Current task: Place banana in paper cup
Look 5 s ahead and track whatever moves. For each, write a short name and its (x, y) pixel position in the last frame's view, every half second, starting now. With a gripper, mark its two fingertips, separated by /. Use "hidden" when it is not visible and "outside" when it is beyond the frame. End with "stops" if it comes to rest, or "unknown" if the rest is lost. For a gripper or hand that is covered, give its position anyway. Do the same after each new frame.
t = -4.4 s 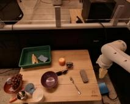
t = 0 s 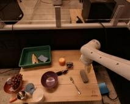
robot's right gripper: (87, 72)/(79, 60) (86, 72)/(78, 60) (84, 72)/(76, 61) (82, 70)/(73, 59) (74, 56)/(65, 47) (62, 52)/(53, 43) (49, 51)/(38, 43) (37, 53)/(24, 46) (34, 53)/(22, 47) (35, 54)/(22, 47) (35, 54)/(23, 47)

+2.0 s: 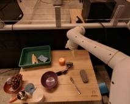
robot's right gripper: (74, 56)/(65, 47) (62, 52)/(53, 43) (49, 51)/(38, 43) (37, 53)/(24, 46) (34, 53)/(22, 47) (35, 54)/(22, 47) (35, 54)/(23, 47) (36, 55)/(24, 48) (36, 56)/(24, 49) (36, 57)/(24, 51) (37, 59)/(25, 52)

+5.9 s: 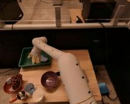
yellow banana: (35, 59) (35, 59) (35, 59) (35, 59) (34, 59) (33, 59) stops
blue-grey packet: (43, 58) (43, 58) (43, 59) (43, 59) (42, 59) (40, 59) stops
robot's right gripper: (37, 63)/(27, 57) (38, 60)/(26, 57) (37, 59)/(25, 57) (37, 59)/(25, 60) (37, 59)/(26, 59) (32, 60)/(28, 60) (33, 60)/(29, 60) (31, 59)/(30, 59) (32, 58)/(30, 58) (34, 59)/(28, 59) (35, 60)/(26, 59)

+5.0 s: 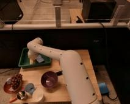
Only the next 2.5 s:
robot's right gripper: (35, 60)/(26, 59) (33, 59)/(29, 59) (33, 60)/(30, 60) (37, 61)/(27, 61) (39, 60)/(26, 60) (38, 61)/(25, 60)

